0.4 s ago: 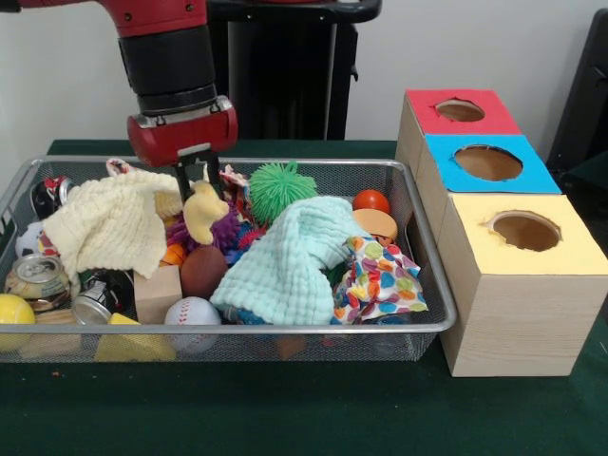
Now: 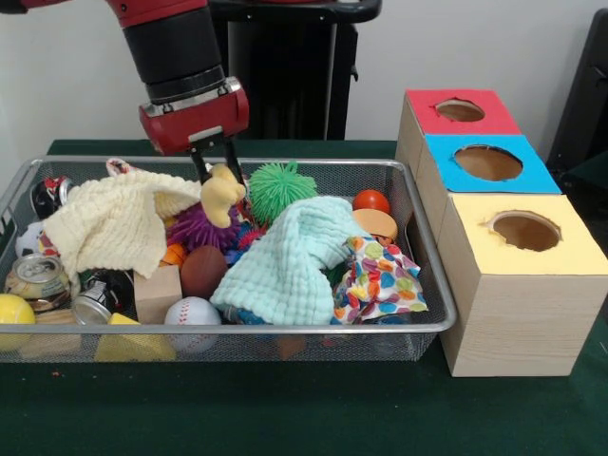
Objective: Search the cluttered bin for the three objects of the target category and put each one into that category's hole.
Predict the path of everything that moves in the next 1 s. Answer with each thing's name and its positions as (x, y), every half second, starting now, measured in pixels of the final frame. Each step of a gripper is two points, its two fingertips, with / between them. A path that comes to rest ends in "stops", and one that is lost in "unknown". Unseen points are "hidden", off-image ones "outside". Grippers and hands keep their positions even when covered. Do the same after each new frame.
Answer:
yellow rubber duck: (220, 195) (258, 187) (315, 159)
gripper: (227, 201)/(219, 204) (270, 191)/(262, 194) (325, 161)/(317, 165)

